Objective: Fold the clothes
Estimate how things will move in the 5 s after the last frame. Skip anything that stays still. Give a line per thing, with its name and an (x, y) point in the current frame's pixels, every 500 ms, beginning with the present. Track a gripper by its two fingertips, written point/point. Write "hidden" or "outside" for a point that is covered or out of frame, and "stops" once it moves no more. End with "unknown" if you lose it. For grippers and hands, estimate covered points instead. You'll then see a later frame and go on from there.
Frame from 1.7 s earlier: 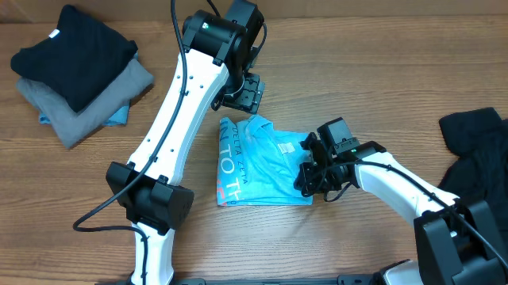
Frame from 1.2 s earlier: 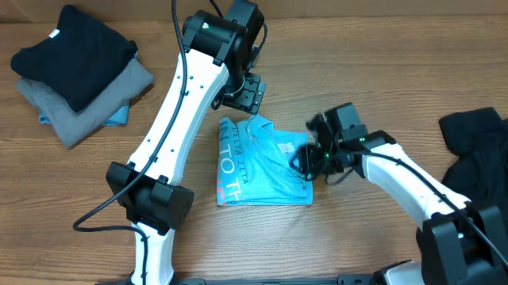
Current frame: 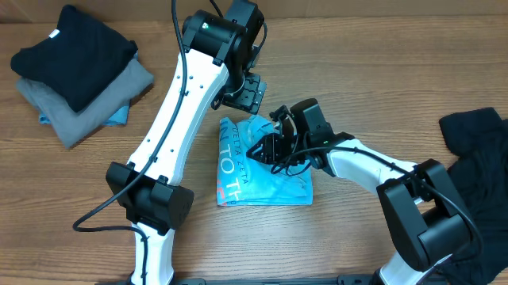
robot's left gripper: (217, 99)/(251, 107) (216, 100)/(250, 109) (216, 100)/(251, 109) (216, 100)/(250, 109) (216, 100)/(250, 110) (215, 108)/(250, 118) (223, 123)/(256, 132) (209, 123)/(240, 128) (205, 123)/(236, 128) (206, 122)/(237, 127) (207, 119)/(238, 124)
robot's right gripper: (248, 154)/(256, 156) (255, 144)/(265, 148) (247, 145)/(251, 146) (250, 144)/(256, 147) (261, 148)/(261, 148) (283, 157)/(283, 157) (293, 143)/(307, 147) (270, 125)/(279, 128) (262, 128)/(262, 128) (285, 130)/(285, 130) (310, 129)/(325, 138)

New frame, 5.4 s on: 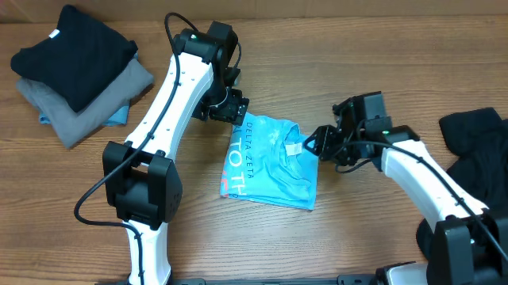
robot's left gripper: (206, 119)/(238, 124) (207, 119)/(238, 124) (206, 118)/(239, 124) (207, 117)/(239, 123) (207, 116)/(240, 122) (206, 116)/(240, 122) (206, 116)/(240, 122) (208, 115)/(242, 121) (209, 114)/(243, 121) (209, 114)/(243, 121) (207, 127)/(242, 134)
robot's right gripper: (303, 147)/(316, 152) (287, 171)/(293, 172) (298, 177)/(299, 177) (292, 175)/(307, 178) (293, 182)/(293, 182) (308, 193)/(308, 193) (303, 157)/(315, 160) (292, 144)/(301, 148) (297, 139)/(297, 140) (317, 147)/(320, 149) (300, 163)/(307, 167)

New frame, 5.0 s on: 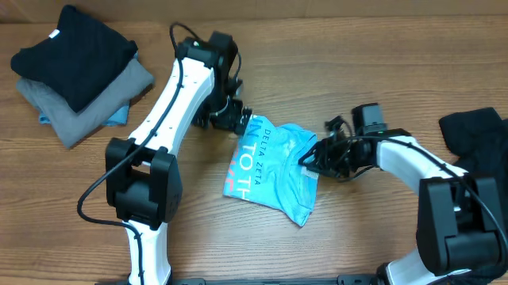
light blue printed T-shirt: (274, 167) (274, 168) (275, 168) (277, 167) (278, 165) (278, 165) (277, 165) (284, 161) (297, 153) (309, 148) (321, 154)
robot's left gripper: (207, 127)/(242, 134) (220, 159)/(242, 162) (224, 159)/(241, 161) (221, 165)/(242, 168) (230, 171)/(232, 172) (214, 168)/(232, 169) (223, 138)/(240, 139) (221, 134)/(242, 137) (223, 126)/(244, 129) (234, 124)/(253, 129) (229, 124)/(254, 130)
robot's right gripper: (300, 163)/(307, 167) (280, 174)/(283, 174) (299, 155)/(305, 156) (303, 173)/(311, 175) (301, 188)/(302, 188) (306, 174)/(319, 176) (288, 182)/(289, 183) (314, 188)/(314, 188) (340, 134)/(341, 135) (289, 177)/(294, 178) (335, 193)/(335, 193)

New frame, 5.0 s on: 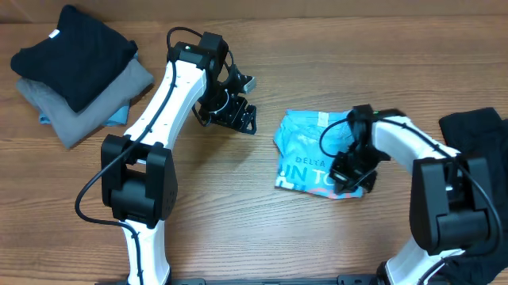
light blue printed T-shirt: (321, 154) (321, 154) (322, 154) (322, 154) (322, 156) (294, 135) (214, 64) (128, 7) (108, 23) (87, 39) (72, 49)
robot's left gripper: (229, 124)/(254, 130) (246, 135)/(266, 136) (272, 160)/(299, 157) (283, 161)/(305, 155) (300, 165)/(304, 164) (276, 156)/(278, 156) (203, 61)/(204, 60) outside (24, 1)/(26, 0) (60, 60)/(85, 44) (26, 65)/(59, 41)
robot's right gripper: (335, 193)/(335, 193) (328, 164)/(332, 166) (319, 176)/(321, 178) (318, 177)/(319, 177) (319, 177)/(319, 177) (319, 188)/(320, 188) (321, 162)/(321, 162) stops

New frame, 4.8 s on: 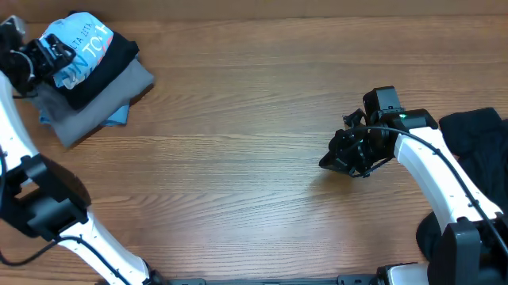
robot's left gripper: (44, 76)/(72, 54) (58, 53)/(87, 40) (83, 100)/(140, 105) (44, 151)/(115, 147) stops
robot's right gripper: (321, 165)/(321, 165) (323, 160)/(323, 160) (346, 113)/(384, 109) (348, 115)/(387, 113) (334, 113)/(369, 113) (353, 129)/(398, 107) (351, 164)/(397, 146) (343, 177)/(384, 161) (337, 176)/(377, 161) stops

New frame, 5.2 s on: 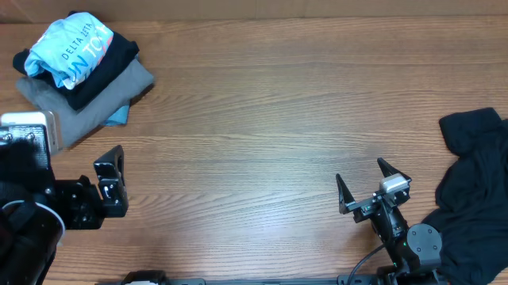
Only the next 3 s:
robot's left gripper: (45, 151)/(116, 146) (76, 104)/(137, 101) (118, 148)/(168, 150) (129, 170)/(174, 172) (141, 172)/(181, 173) stops

